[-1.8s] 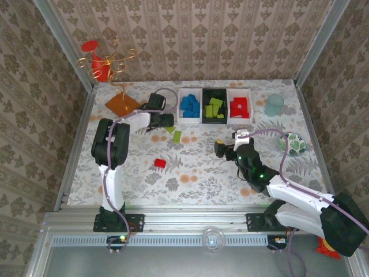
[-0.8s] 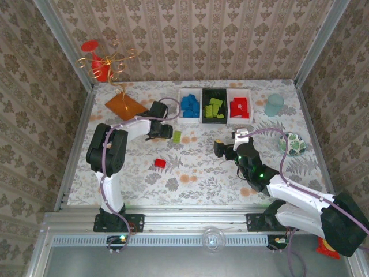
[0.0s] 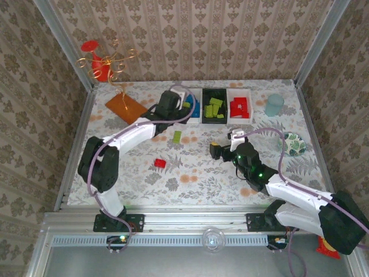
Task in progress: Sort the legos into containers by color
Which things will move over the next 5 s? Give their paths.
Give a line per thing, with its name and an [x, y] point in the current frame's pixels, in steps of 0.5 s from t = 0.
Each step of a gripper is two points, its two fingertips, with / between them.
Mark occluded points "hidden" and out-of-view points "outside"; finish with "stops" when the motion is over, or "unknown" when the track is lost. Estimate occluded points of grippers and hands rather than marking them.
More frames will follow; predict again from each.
green lego brick: [185, 104] [207, 100] [217, 102] [216, 109] stops
green lego brick: [177, 137] [177, 137] [177, 137] [177, 137] hidden hidden hidden [207, 97] [209, 99] stops
robot's left gripper: [182, 111]/[188, 112] [211, 102]/[216, 103] [204, 105]/[215, 108] [171, 131]/[184, 134] [172, 136]/[182, 139] [173, 137]/[179, 138] [191, 116]/[197, 117] [206, 98]/[211, 100] [200, 94]/[211, 97] [162, 138]/[176, 142] [153, 161]/[166, 165]
robot's right gripper: [213, 142]/[233, 137] [222, 136]/[243, 134] [222, 137]/[243, 134] [220, 140]/[240, 137] stops

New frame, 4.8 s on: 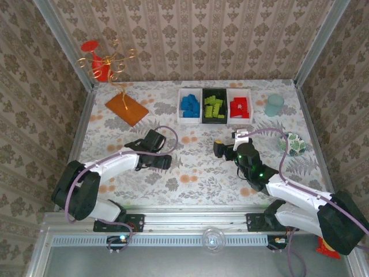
robot's left gripper: [152, 158]/[167, 162] [157, 161]/[166, 163] [185, 127]/[193, 130] [224, 101]/[231, 104] [232, 96]/[243, 100] [196, 93]/[209, 97] [141, 115]/[158, 115] [118, 121]/[139, 118] [104, 131]/[126, 128] [111, 133]/[131, 132] [108, 132]/[129, 131]
robot's right gripper: [218, 141]/[238, 138] [218, 141]/[238, 138] [221, 138]/[241, 135] [230, 137]/[251, 137] [230, 137]/[251, 137] [232, 136]/[254, 137] [238, 128]/[261, 130] [252, 121]/[276, 125] [267, 122]/[289, 130] [255, 130]/[276, 132] [250, 128]/[270, 129]

